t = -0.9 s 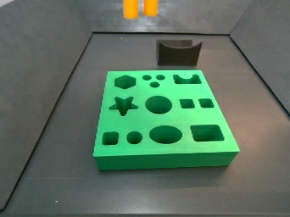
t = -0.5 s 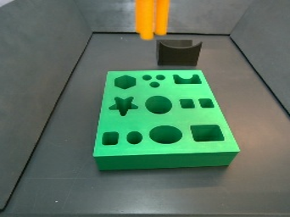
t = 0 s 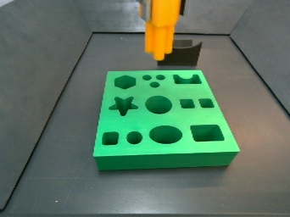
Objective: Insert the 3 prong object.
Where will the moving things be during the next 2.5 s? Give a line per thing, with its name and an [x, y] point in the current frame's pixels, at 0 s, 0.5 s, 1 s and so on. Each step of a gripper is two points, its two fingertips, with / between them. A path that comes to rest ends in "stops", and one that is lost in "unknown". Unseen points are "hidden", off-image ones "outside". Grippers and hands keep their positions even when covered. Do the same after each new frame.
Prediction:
orange three-prong peg: [161, 24] [164, 36] [159, 54] [154, 57] [152, 63] [151, 68]
robot gripper: [146, 20]/[180, 14] [154, 38]/[183, 30] [150, 58]/[175, 50] [144, 61]/[171, 54] [141, 67]/[168, 60] [141, 72]/[167, 66]

